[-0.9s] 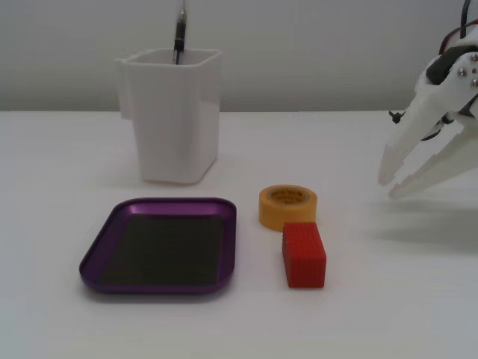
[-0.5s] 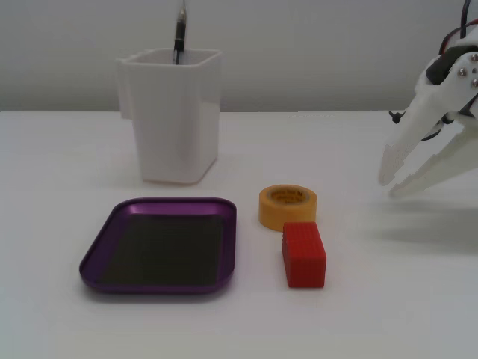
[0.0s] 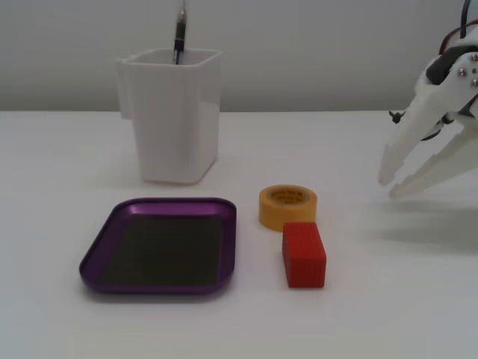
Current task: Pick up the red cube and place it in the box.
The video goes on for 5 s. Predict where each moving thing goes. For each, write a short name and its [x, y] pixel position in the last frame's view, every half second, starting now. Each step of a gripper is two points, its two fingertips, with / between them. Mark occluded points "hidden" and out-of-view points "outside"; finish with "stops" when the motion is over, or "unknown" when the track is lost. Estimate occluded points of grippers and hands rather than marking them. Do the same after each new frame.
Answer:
red block: [304, 254] [304, 254] [304, 254] [304, 254] [304, 254] [304, 254] [304, 254] [308, 255] [286, 199] [203, 207] [171, 228]
gripper: [402, 228]/[402, 227] [402, 228]/[402, 227] [403, 228]/[403, 228] [395, 216]/[395, 215] [356, 95]/[348, 85] [326, 189]/[283, 180] [338, 243]/[296, 240] [339, 277]/[302, 276] [292, 226]/[280, 224] [186, 209]/[174, 205] [176, 242]/[165, 239]

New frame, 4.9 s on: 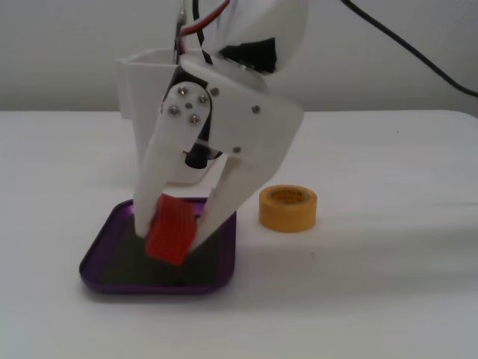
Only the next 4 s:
red block: [171, 229] [169, 225] [141, 245] [134, 250] stops
gripper: [177, 248]/[166, 244] [176, 243]/[165, 239] [183, 240]/[152, 231] outside [348, 33]/[322, 10] [372, 160]/[352, 141] [387, 206]/[366, 190] [398, 223]/[396, 221] [398, 223]/[396, 221]

